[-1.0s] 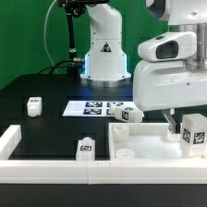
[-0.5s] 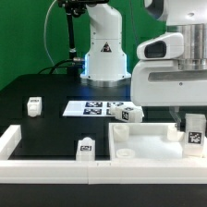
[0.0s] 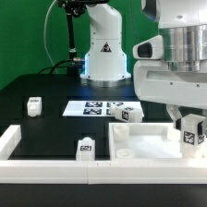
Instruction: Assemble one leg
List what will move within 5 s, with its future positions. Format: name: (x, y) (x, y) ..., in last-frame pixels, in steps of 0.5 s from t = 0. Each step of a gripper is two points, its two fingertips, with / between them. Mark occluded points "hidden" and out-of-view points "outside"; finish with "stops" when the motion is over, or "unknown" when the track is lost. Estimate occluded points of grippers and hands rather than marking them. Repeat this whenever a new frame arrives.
gripper: (185, 130)/(201, 134) (184, 130)/(199, 134) (176, 127)/outside (184, 133)/outside (187, 133)/outside (187, 132)/(205, 132) (182, 130)/(198, 134) (183, 129)/(195, 134) (185, 127)/(190, 134) (183, 125)/(204, 134) (178, 127)/outside

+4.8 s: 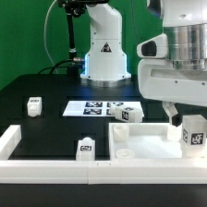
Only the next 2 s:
white table leg with tags: (194, 136) (194, 136) (195, 136) (191, 136) (190, 136)
gripper: (180, 126)/outside (177, 130)/outside (185, 131)/(205, 130) (183, 130)/(201, 131) (180, 130)/(201, 131)

